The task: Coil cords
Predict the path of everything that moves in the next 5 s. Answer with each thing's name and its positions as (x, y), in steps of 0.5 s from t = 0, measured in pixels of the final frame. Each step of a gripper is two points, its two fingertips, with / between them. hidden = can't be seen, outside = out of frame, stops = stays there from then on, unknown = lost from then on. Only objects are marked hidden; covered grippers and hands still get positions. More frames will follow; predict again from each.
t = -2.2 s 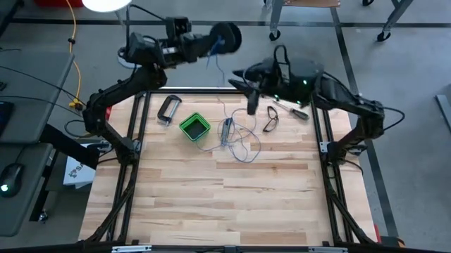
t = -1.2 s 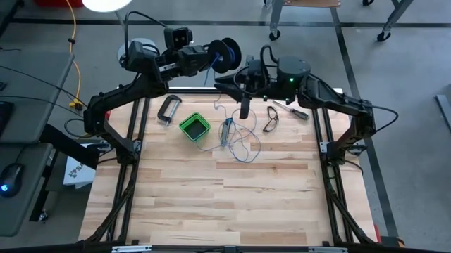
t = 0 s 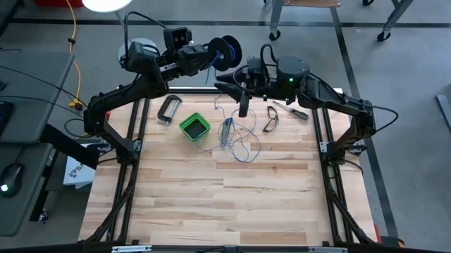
black spool: (225, 53) (225, 52) (223, 48) (220, 59) (232, 100) (243, 99) (234, 79) (225, 69) (225, 65) (224, 48) (221, 29)
robot's left gripper: (213, 54)/(212, 54) (213, 54)/(213, 54) (210, 47)/(210, 47) (211, 58)/(211, 58) (222, 101)/(222, 101) (238, 99)/(238, 99) (221, 74)/(221, 74) (213, 67)/(213, 67) (213, 66)/(213, 66) (212, 41)/(212, 41) (207, 21)/(207, 21)
robot's right gripper: (215, 84)/(217, 78) (212, 84)/(213, 82) (214, 88)/(214, 88) (240, 89)/(240, 89) (243, 81)/(243, 81) (237, 79)/(237, 79) (236, 84)/(239, 75) (225, 85)/(228, 76) (225, 90)/(227, 83) (226, 92)/(226, 92) (235, 94)/(235, 94)

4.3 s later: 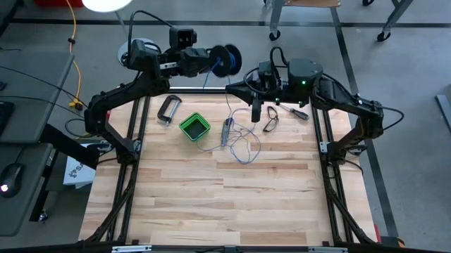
black spool: (225, 60) (222, 29) (219, 29) (212, 29) (204, 28) (204, 29) (204, 28) (211, 32) (226, 61) (237, 103) (233, 104)
robot's left gripper: (213, 60)/(213, 60) (209, 27)/(209, 27) (216, 39)/(216, 39) (193, 30)/(193, 30) (192, 30)/(192, 30) (193, 32)/(193, 32) (195, 33)/(195, 33) (195, 23)/(195, 23) (216, 63)/(216, 64) (228, 98)/(228, 98) (224, 99)/(224, 99)
robot's right gripper: (226, 89)/(226, 89) (227, 93)/(227, 93) (244, 87)/(244, 87) (238, 82)/(238, 81) (211, 87)/(216, 76) (208, 82)/(214, 73) (209, 81)/(210, 79) (221, 93)/(221, 92) (244, 78)/(244, 78) (247, 78)/(247, 78) (251, 78)/(251, 78)

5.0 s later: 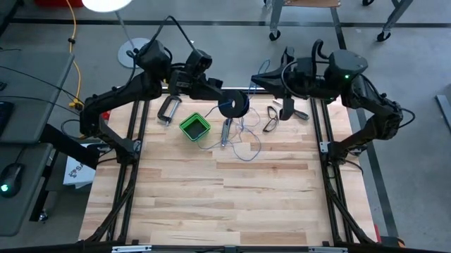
black spool: (233, 104) (235, 122) (223, 86) (212, 50) (231, 44) (238, 31) (231, 21) (226, 38) (225, 75) (235, 89) (239, 98)
robot's left gripper: (224, 99)/(224, 99) (227, 116)/(227, 116) (218, 106)/(218, 106) (198, 55)/(198, 55) (214, 41)/(214, 41) (228, 34)/(228, 34) (216, 20)/(216, 20) (215, 36)/(215, 36) (218, 76)/(218, 76) (224, 90)/(224, 90) (230, 117)/(230, 117)
robot's right gripper: (251, 78)/(251, 78) (253, 70)/(253, 70) (237, 76)/(237, 76) (231, 83)/(231, 83) (222, 84)/(222, 84) (220, 97)/(220, 97) (224, 107)/(224, 107) (240, 98)/(240, 98) (242, 90)/(242, 90) (246, 94)/(246, 94) (244, 87)/(244, 86)

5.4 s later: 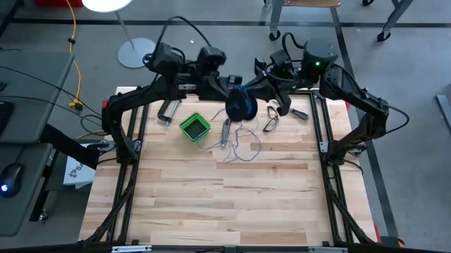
black spool: (242, 105) (235, 73) (229, 41) (227, 29) (228, 25) (229, 25) (228, 24) (228, 24) stops
thin blue cord: (237, 135) (236, 131) (236, 127) (234, 125) stops
robot's left gripper: (230, 101)/(230, 101) (234, 69)/(234, 69) (214, 39)/(214, 39) (214, 32)/(214, 32) (216, 28)/(216, 28) (217, 27)/(217, 27) (217, 27)/(217, 27) (217, 27)/(217, 27) (217, 27)/(217, 27) (212, 24)/(212, 24) (211, 24)/(211, 24)
robot's right gripper: (238, 92)/(238, 92) (232, 96)/(232, 96) (235, 90)/(234, 86) (232, 80)/(234, 69) (225, 77)/(229, 67) (227, 71)/(232, 62) (224, 73)/(229, 64) (223, 74)/(228, 65) (222, 72)/(227, 63) stops

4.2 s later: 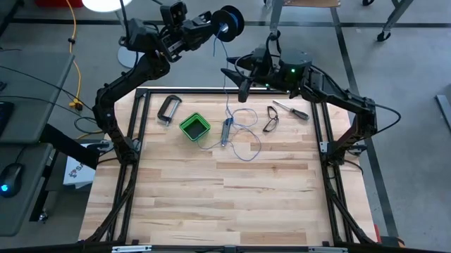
black spool: (228, 24) (226, 23) (224, 22) (223, 21) (223, 20) (223, 17) (223, 17) (222, 14) (224, 51) (225, 88) (233, 90)
robot's left gripper: (215, 26)/(215, 26) (211, 24)/(211, 24) (211, 24)/(211, 24) (211, 24)/(211, 24) (211, 24)/(211, 24) (210, 20)/(210, 20) (210, 20)/(210, 20) (212, 18)/(212, 18) (208, 44)/(208, 44) (218, 85)/(218, 85) (241, 123)/(241, 123)
robot's right gripper: (222, 69)/(227, 60) (222, 68)/(228, 60) (222, 68)/(227, 60) (223, 67)/(228, 59) (224, 68)/(229, 59) (219, 74)/(224, 68) (219, 76)/(220, 74) (225, 91)/(225, 91) (248, 94)/(248, 94) (260, 91)/(260, 91) (259, 101)/(259, 101)

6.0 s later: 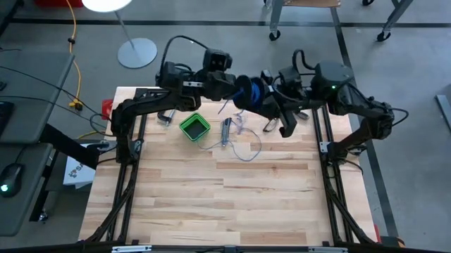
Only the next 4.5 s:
black spool: (249, 93) (243, 75) (237, 59) (230, 58) (223, 57) (223, 57) (214, 46) (227, 75) (240, 104) (247, 121)
robot's left gripper: (236, 90)/(236, 90) (229, 64)/(229, 64) (219, 56)/(219, 56) (211, 57)/(211, 57) (211, 57)/(211, 57) (210, 57)/(210, 57) (202, 47)/(202, 47) (206, 75)/(206, 75) (228, 113)/(228, 113) (241, 97)/(241, 97)
robot's right gripper: (240, 106)/(240, 106) (242, 114)/(242, 114) (245, 111)/(245, 110) (224, 108)/(226, 98) (210, 112)/(213, 100) (211, 107)/(212, 103) (219, 110)/(219, 110) (242, 101)/(242, 101) stops

